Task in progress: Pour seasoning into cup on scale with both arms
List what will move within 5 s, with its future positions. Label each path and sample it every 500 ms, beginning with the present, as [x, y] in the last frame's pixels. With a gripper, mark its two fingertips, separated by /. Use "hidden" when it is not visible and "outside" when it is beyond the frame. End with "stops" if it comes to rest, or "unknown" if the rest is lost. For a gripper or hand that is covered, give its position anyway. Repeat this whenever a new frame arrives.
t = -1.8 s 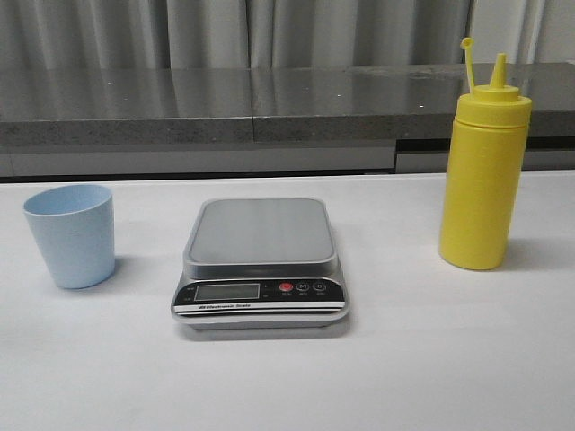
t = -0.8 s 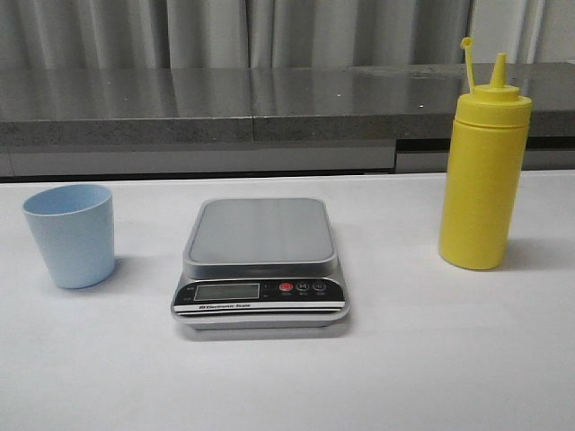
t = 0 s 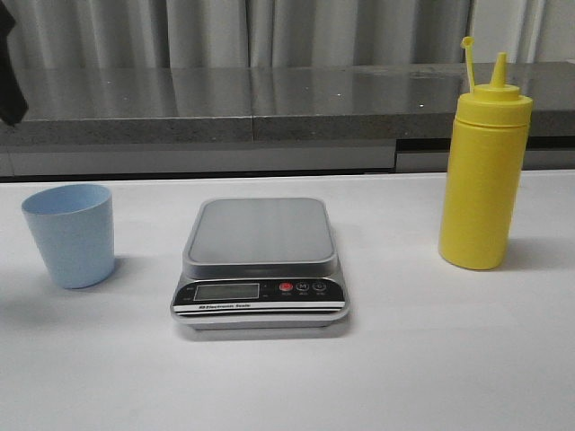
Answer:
light blue cup: [72, 235] [72, 235] [72, 235] [85, 181] [168, 129] [240, 146] [254, 186] [253, 191] stops
robot's left gripper: outside/[21, 142] [13, 195]/[69, 188] [28, 256]/[77, 249] [59, 240]/[62, 240] [146, 114]/[149, 114] [234, 167]/[237, 167] [224, 180]/[247, 180] [225, 133]/[251, 131] [192, 57]/[192, 57] [22, 47]/[22, 47] outside

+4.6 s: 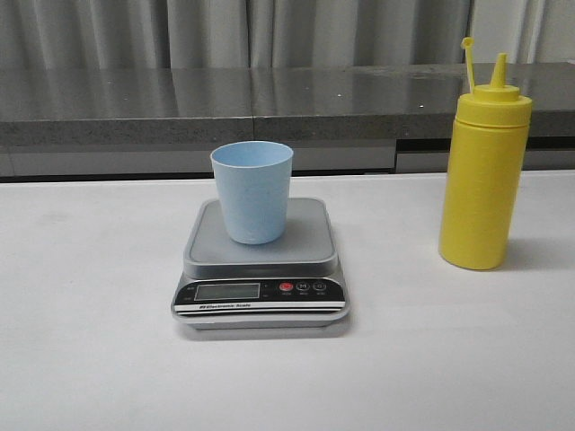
yellow squeeze bottle: [483, 174] [483, 174] [483, 174] [483, 174] [483, 174] [483, 174] [486, 174] [491, 166] [473, 114] [448, 72] [438, 93]
robot's right gripper: outside outside outside outside [573, 188]/outside [509, 214]/[570, 216] [482, 210]/[538, 212] [486, 212]/[533, 213] [488, 148]/[537, 140] [437, 127]/[476, 95] [446, 160]/[454, 110]

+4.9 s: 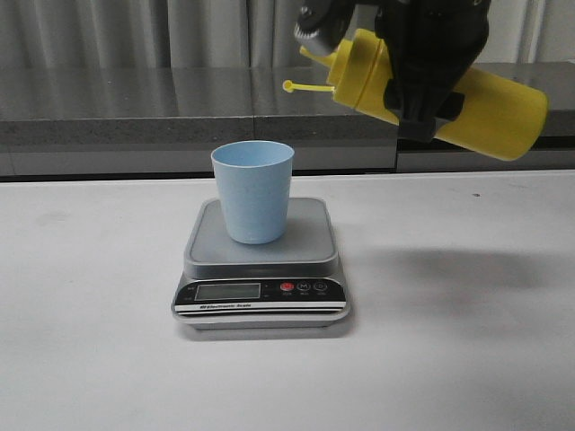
yellow squeeze bottle: [437, 95] [442, 82] [447, 69] [453, 56] [487, 85] [508, 124] [500, 156] [511, 164] [522, 167] [531, 168] [530, 168]
robot's right gripper: [446, 163]/[459, 114] [431, 135]/[423, 82] [413, 147]/[400, 96] [454, 114]/[490, 69] [514, 121]/[565, 109] [504, 167]/[546, 168] [495, 194]/[539, 191] [505, 212]/[558, 209] [553, 221]/outside outside outside

